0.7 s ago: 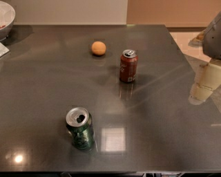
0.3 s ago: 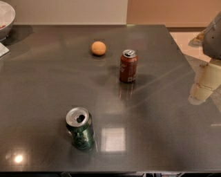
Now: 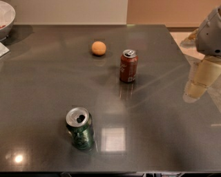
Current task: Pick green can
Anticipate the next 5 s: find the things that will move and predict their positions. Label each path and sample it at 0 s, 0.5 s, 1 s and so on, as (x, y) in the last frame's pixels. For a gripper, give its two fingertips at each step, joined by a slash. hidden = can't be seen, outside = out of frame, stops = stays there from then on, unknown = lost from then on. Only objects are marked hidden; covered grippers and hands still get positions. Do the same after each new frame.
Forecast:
green can: (81, 129) (81, 129) (81, 129) (81, 129) (81, 129) (81, 129) (81, 129) (82, 126) (84, 122) (88, 115) (94, 95)
robot gripper: (189, 100)/(181, 45) (169, 103)/(156, 49) (147, 117)/(133, 58) (124, 136)/(111, 70) (101, 156)/(89, 82) (91, 163)/(81, 88) (81, 170)/(73, 95) (81, 155)/(76, 99) (82, 141)/(78, 103) (84, 125)/(82, 99) (92, 104)/(89, 74)

